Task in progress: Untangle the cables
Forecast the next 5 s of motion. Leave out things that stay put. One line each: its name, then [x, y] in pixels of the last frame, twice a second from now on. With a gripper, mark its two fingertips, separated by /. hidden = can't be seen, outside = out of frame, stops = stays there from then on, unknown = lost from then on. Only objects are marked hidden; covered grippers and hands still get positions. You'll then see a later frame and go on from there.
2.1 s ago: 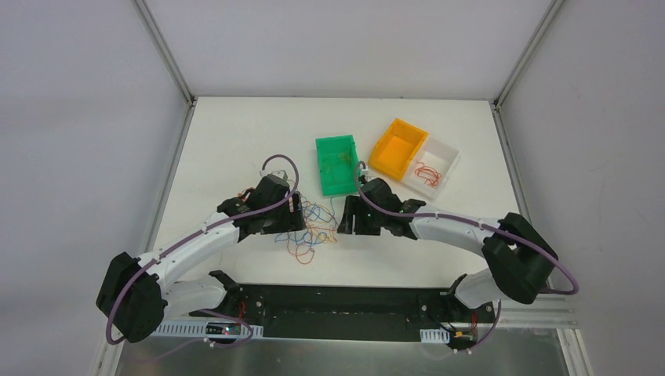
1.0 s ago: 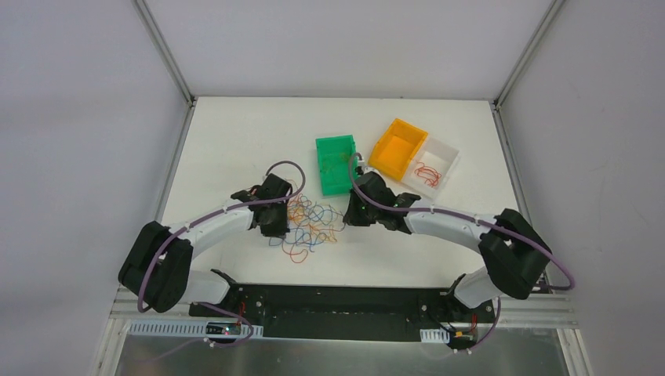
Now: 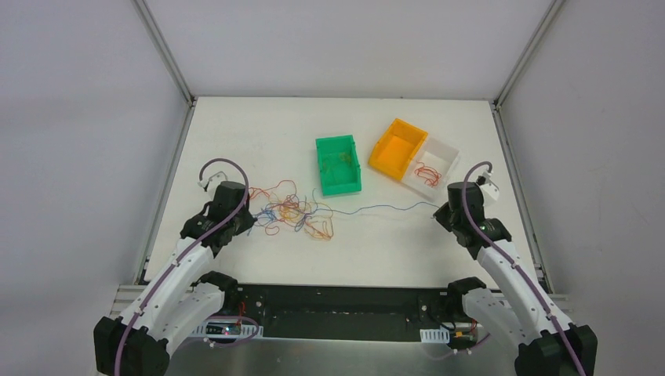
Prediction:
blue cable: [349, 211] [334, 212] [327, 213] [327, 216] [338, 219] [356, 220] [366, 222] [363, 223] [360, 226] [359, 227] [359, 231]
robot's left gripper: [248, 218]/[249, 218] [256, 216]/[256, 216] [259, 216]/[259, 216] [259, 215]/[259, 215] [246, 210]/[246, 210] [236, 206]/[236, 206] [244, 206]/[244, 206] stops
robot's right gripper: [440, 212]/[440, 212] [389, 216]/[405, 222] [337, 204]/[358, 201] [335, 205]/[344, 203] [378, 196]/[378, 196] [415, 195]/[415, 195] [374, 226]/[401, 229] [372, 209]/[399, 214] [347, 207]/[372, 209] [342, 227]/[367, 224] [343, 241]/[368, 231]

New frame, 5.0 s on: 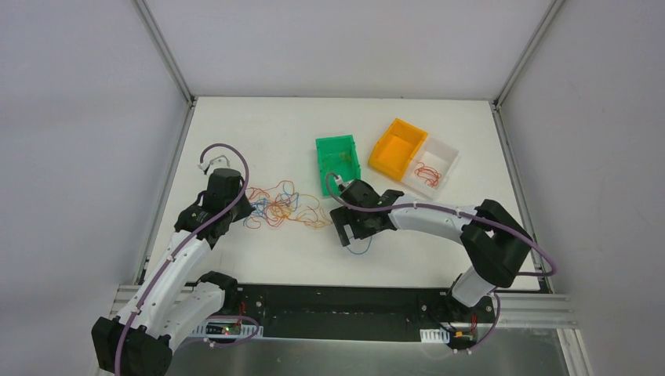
tangled cable bundle: [281, 207] [281, 207] [281, 207] [281, 207] [281, 207] [281, 207] [282, 207] [289, 210] [299, 215] [325, 217] [322, 220]
blue cable: [359, 232] [366, 228] [378, 201] [390, 174] [396, 160] [398, 155] stops
yellow cable: [306, 214] [310, 214] [308, 214] [307, 214] [306, 214] [306, 214] [306, 214] [311, 215] [320, 216] [346, 214] [346, 213]
red cable: [275, 205] [275, 205] [275, 205] [275, 205] [275, 205] [276, 205] [277, 205] [285, 209] [299, 218] [326, 221] [325, 225]
robot's left gripper: [247, 204]/[247, 204] [246, 203]/[247, 203] [245, 202]/[245, 202] [245, 202]/[246, 202] [246, 203]/[246, 203] [249, 203]/[250, 203] [254, 205]/[254, 204] [264, 205]/[265, 205] [297, 211]/[297, 211] [320, 194]/[320, 194] [312, 200]/[313, 200]
robot's right gripper: [343, 242]/[369, 231] [364, 229]/[368, 227] [395, 209]/[395, 209] [403, 173]/[403, 173] [399, 143]/[399, 143] [403, 146]/[403, 146] [399, 142]/[409, 146] [391, 136]/[418, 145] [395, 176]/[423, 184] [394, 188]/[420, 197] [382, 195]/[406, 201]

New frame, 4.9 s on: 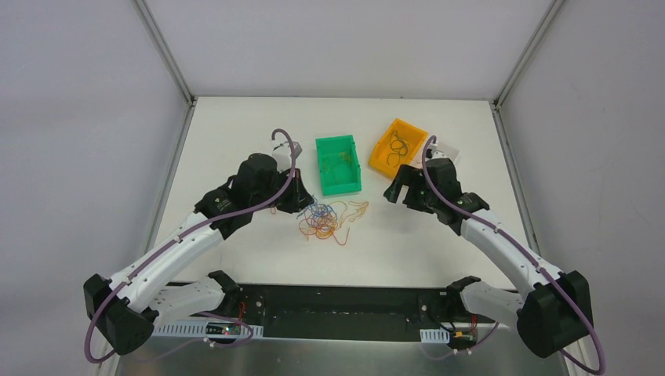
tangled cable bundle: [322, 220] [321, 220] [320, 220] [312, 218] [301, 214] [281, 213] stops
yellow cable: [346, 213] [345, 214] [344, 214] [350, 216] [375, 211] [382, 211] [367, 214] [351, 217] stops
red cable: [325, 225] [325, 225] [325, 225] [318, 222] [310, 215] [298, 210] stops
robot's left gripper: [313, 199]/[313, 199] [309, 198]/[310, 198] [307, 198]/[307, 198] [293, 197]/[293, 197] [259, 196]/[259, 196] [226, 190]/[226, 190] [240, 190]/[240, 190] [247, 189]/[247, 189] stops
robot's right gripper: [385, 193]/[409, 200] [361, 215]/[384, 216] [353, 205]/[372, 209] [374, 201]/[374, 201] [434, 193]/[434, 193] [454, 198]/[454, 198] [427, 201]/[427, 201] [383, 206]/[410, 216] [360, 208]/[389, 213] [354, 213]/[380, 218] [385, 218]/[385, 218]

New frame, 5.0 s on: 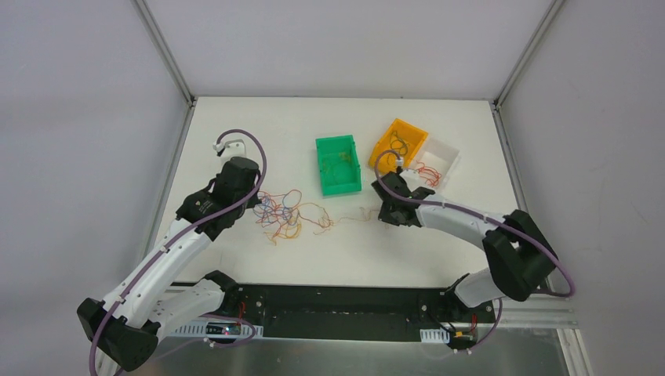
tangled cable bundle: [279, 213] [279, 213] [258, 215] [250, 227] [250, 234] [250, 234] [250, 234] [257, 232] [264, 229] [269, 229] [275, 230]
yellow cable: [348, 216] [386, 207] [340, 224] [327, 228] [328, 228] [330, 228] [336, 224] [347, 214] [363, 205] [381, 201] [378, 204]
red cable: [294, 211] [311, 209] [277, 210] [270, 215] [270, 217] [270, 217] [275, 221] [285, 222] [297, 222] [311, 225] [313, 225]
robot's left gripper: [248, 191]/[248, 191] [233, 191]/[234, 191] [218, 193]/[218, 193] [237, 202]/[266, 201] [245, 210]/[276, 203] [245, 209]/[274, 196] [251, 212]/[278, 199] [259, 219]/[284, 205] [268, 209]/[268, 209] [276, 200]/[292, 196] [317, 212]/[334, 219]
robot's right gripper: [387, 217]/[387, 217] [450, 202]/[450, 202] [457, 200]/[457, 200] [382, 206]/[407, 216] [329, 231]/[356, 226] [331, 237]/[347, 232] [353, 231]/[353, 231] [354, 223]/[354, 223] [385, 203]/[385, 203] [409, 202]/[409, 202] [403, 203]/[403, 203]

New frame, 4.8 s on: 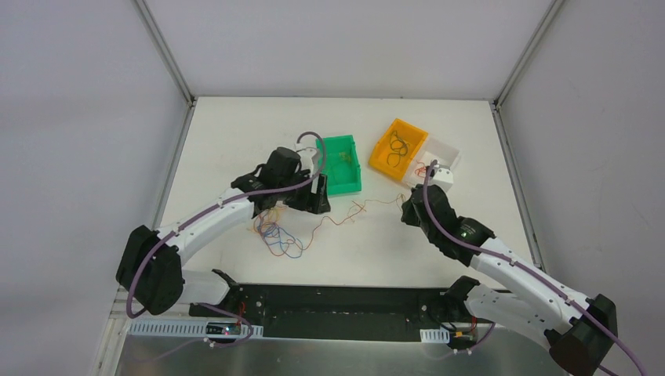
yellow cable: [378, 204] [378, 204] [410, 204] [432, 200] [424, 179] [401, 162] [360, 152] [341, 156] [337, 162] [338, 167] [337, 168]
red cable: [313, 225] [312, 225] [300, 224] [290, 216] [293, 221] [294, 222] [294, 222] [294, 222] [294, 222] [295, 223] [301, 227]
robot's left gripper: [310, 202]/[330, 207] [317, 222]/[331, 228] [298, 213]/[299, 213] [276, 213]/[276, 213] [284, 211]/[285, 211] [287, 208]/[288, 208] [288, 208]/[288, 208] [288, 208]/[288, 208] [288, 209]/[288, 209] [288, 209]/[288, 209] [296, 211]/[297, 211]
robot's right gripper: [404, 205]/[404, 205] [403, 203]/[403, 203] [423, 205]/[423, 205] [444, 209]/[444, 209] [429, 177]/[429, 177] [424, 145]/[424, 145] [391, 142]/[391, 142] [372, 148]/[372, 148] [341, 160]/[341, 160] [340, 170]/[340, 170] [328, 162]/[346, 163]

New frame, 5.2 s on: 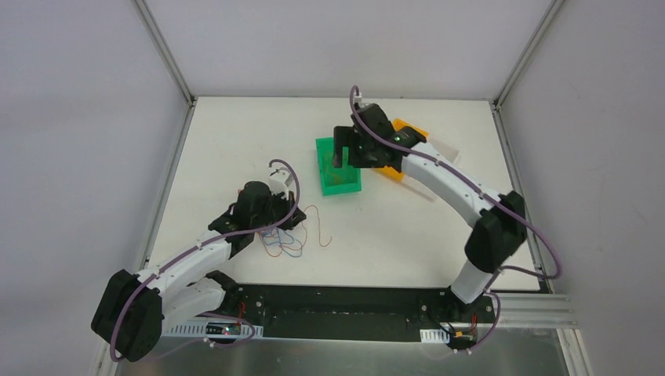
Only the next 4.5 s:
tangled cable bundle: [277, 232] [280, 230] [285, 226] [291, 223] [297, 220] [295, 218] [277, 210] [281, 212] [285, 216] [287, 218]
red cable: [306, 230] [325, 226] [336, 223] [344, 223] [355, 221] [361, 221] [377, 216] [376, 216] [352, 221] [342, 228]
robot's left gripper: [305, 214]/[306, 214] [343, 203]/[343, 203] [357, 203]/[358, 203] [335, 188]/[357, 196] [261, 206]/[291, 201] [275, 216]/[278, 215] [252, 201]/[254, 200] [237, 206]/[256, 196] [256, 211]/[277, 204] [261, 206]/[281, 199]
robot's right gripper: [334, 164]/[361, 163] [350, 218]/[373, 212] [340, 220]/[355, 213] [351, 207]/[351, 207] [367, 216]/[367, 216] [374, 218]/[374, 218] [445, 215]/[445, 215] [449, 211]/[449, 211] [370, 222]/[377, 222] [319, 206]/[347, 210]

